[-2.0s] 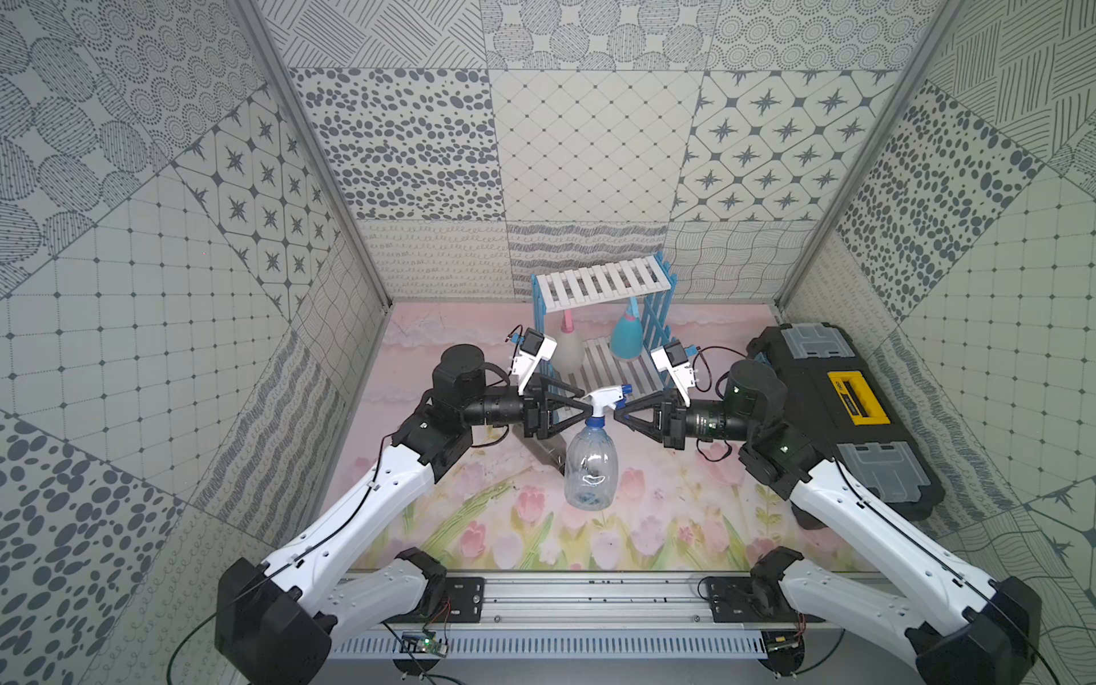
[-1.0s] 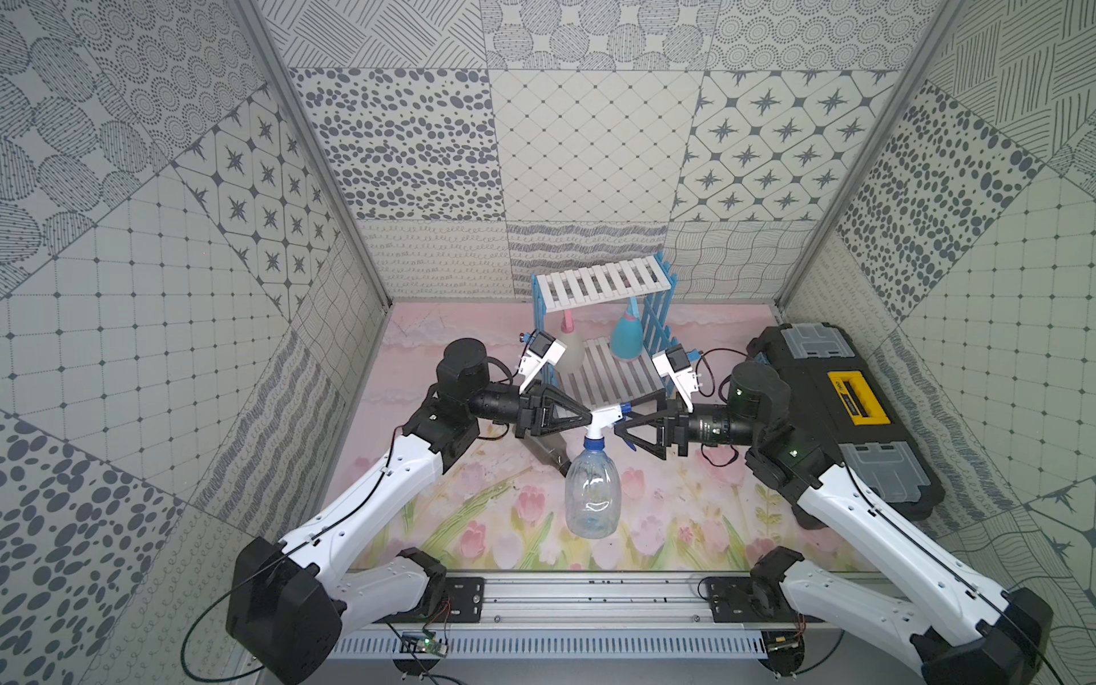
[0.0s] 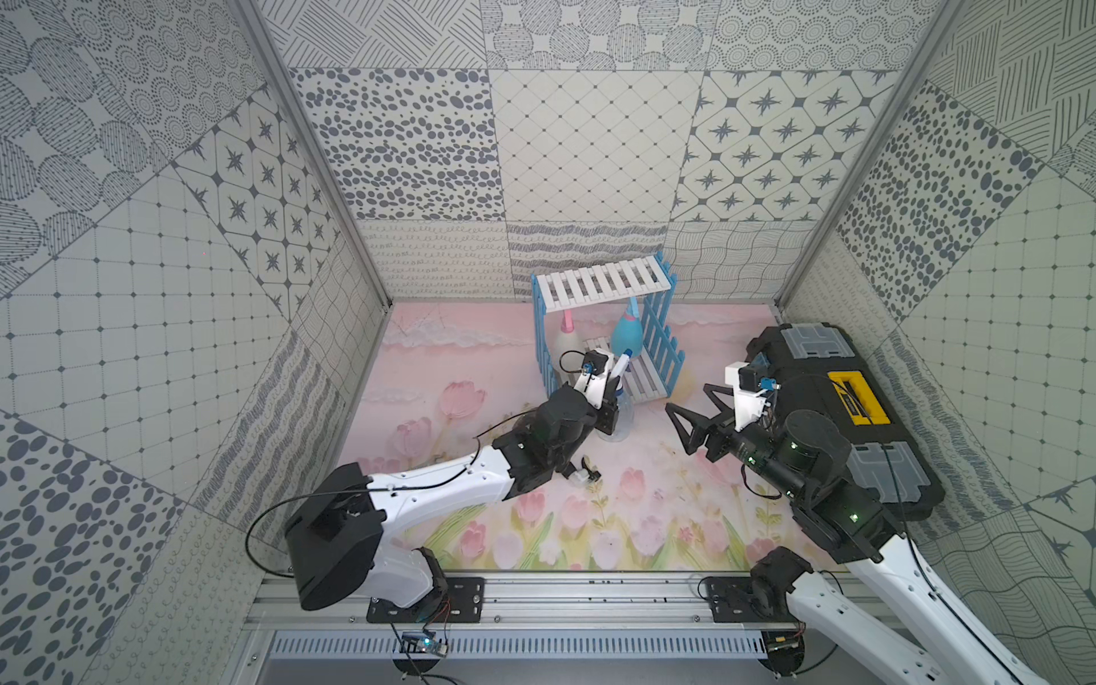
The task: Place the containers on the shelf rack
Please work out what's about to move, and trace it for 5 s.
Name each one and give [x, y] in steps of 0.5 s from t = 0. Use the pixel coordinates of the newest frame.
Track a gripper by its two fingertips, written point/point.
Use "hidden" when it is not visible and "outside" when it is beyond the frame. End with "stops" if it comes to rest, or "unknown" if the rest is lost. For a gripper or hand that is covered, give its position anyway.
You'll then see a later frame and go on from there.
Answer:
clear spray bottle with white and blue nozzle: [605, 402] [604, 362] [587, 364] [578, 370] stops
robot's left gripper: [611, 374]/[618, 377] [607, 335]/[614, 337] [587, 346]/[594, 347] [578, 354]/[585, 354] [575, 354]/[582, 353] [572, 358]/[586, 357] [567, 357]/[595, 356] [552, 352]/[599, 354] [522, 363]/[571, 371] [489, 412]/[532, 418] [491, 427]/[532, 435]
robot's right gripper: [667, 406]/[703, 388] [676, 409]/[714, 392] [678, 408]/[715, 393] [678, 408]/[716, 393] [679, 408]/[715, 394] [679, 408]/[715, 394] [680, 407]/[716, 394] [680, 407]/[716, 394] [662, 416]/[695, 400] [586, 483]/[614, 443] [570, 489]/[591, 453]

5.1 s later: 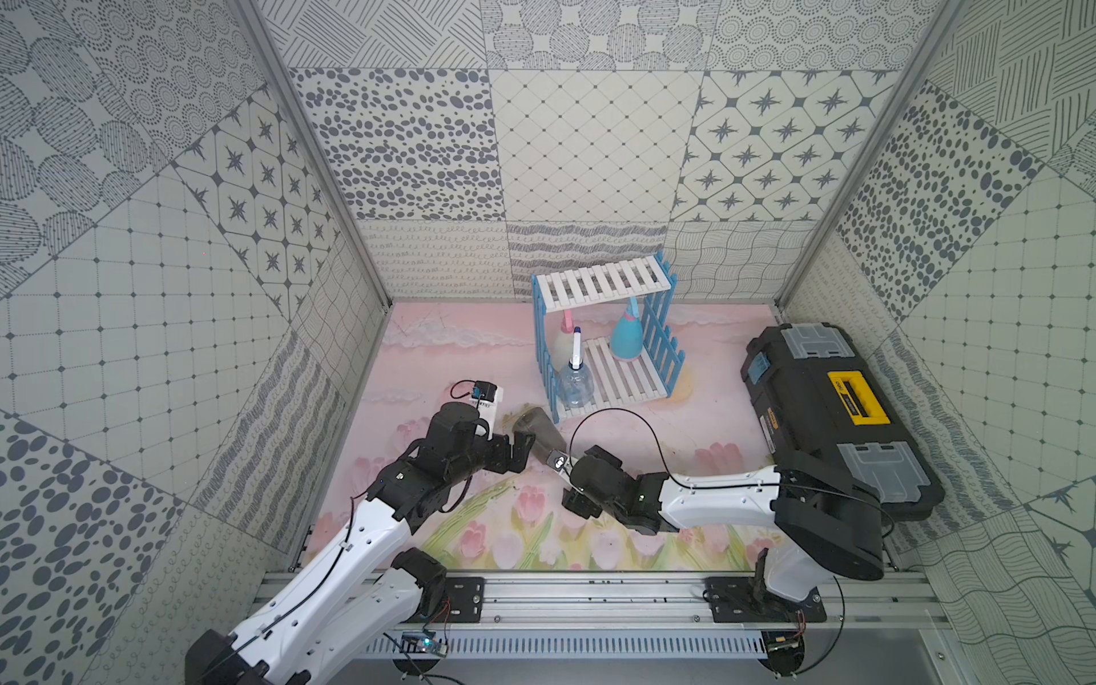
smoky grey spray bottle: [551, 445] [552, 446] [558, 448] [573, 458] [579, 466] [580, 468] [582, 464] [581, 446] [586, 428] [590, 414] [591, 411]
robot's left gripper: [492, 428]/[533, 436] [492, 430]/[533, 439] [497, 422]/[537, 442] [533, 437]/[551, 489] [549, 452]/[553, 506] [550, 454]/[552, 505] [553, 457]/[555, 501] [551, 448]/[563, 491] [559, 433]/[582, 470] [567, 420]/[592, 456] [568, 418]/[593, 453]
robot's right gripper: [567, 488]/[587, 453] [566, 467]/[575, 451] [580, 463]/[586, 448] [604, 473]/[605, 456] [605, 476]/[604, 459] [607, 479]/[604, 462] [609, 481]/[610, 439] [614, 463]/[643, 413] [651, 386]/[682, 379] [617, 383]/[634, 383] [615, 380]/[628, 379]

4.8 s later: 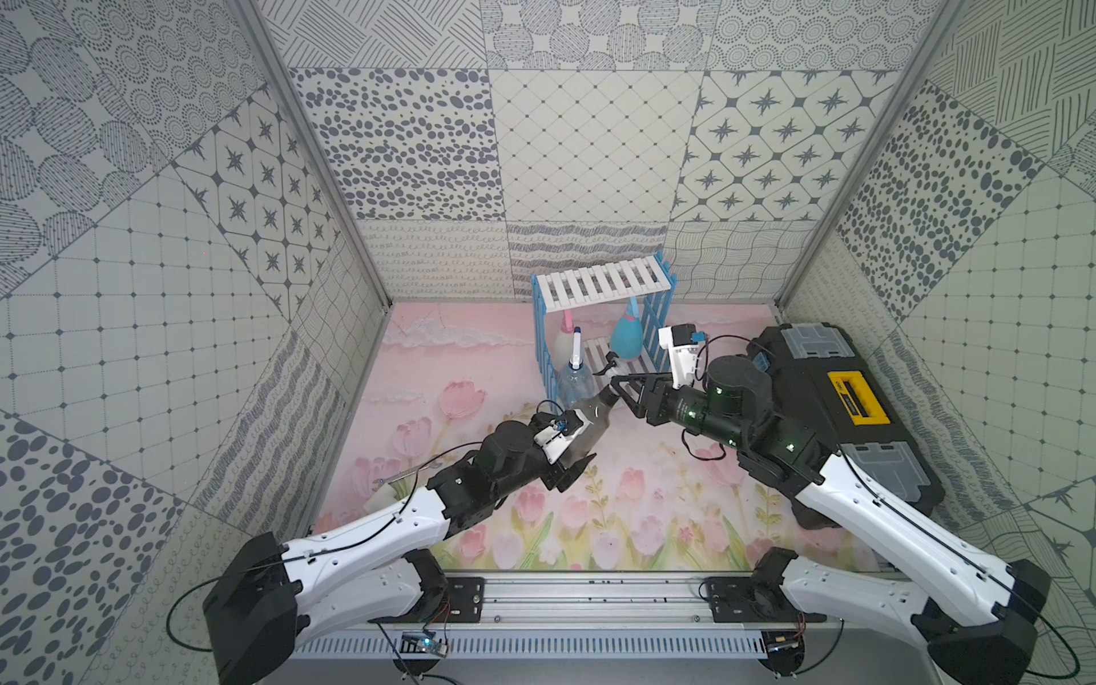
smoky grey spray bottle: [591, 411] [591, 411] [593, 410] [621, 395] [650, 380] [655, 369] [648, 364] stops
robot's left gripper: [568, 419]/[593, 454] [568, 419]/[593, 453] [566, 417]/[595, 455] [560, 411]/[592, 451] [496, 382]/[534, 404] [469, 394]/[509, 407] [471, 395]/[510, 408] [473, 396]/[512, 409] [474, 397]/[513, 410] [465, 390]/[505, 396] [455, 428]/[494, 428]
robot's right gripper: [612, 380]/[627, 378] [617, 378]/[625, 377] [621, 376]/[627, 376] [657, 380]/[663, 379] [677, 358]/[683, 357] [665, 347]/[671, 345] [656, 341]/[662, 339] [650, 338]/[661, 335] [638, 343]/[676, 331] [694, 342]/[737, 340] [707, 396]/[746, 402]

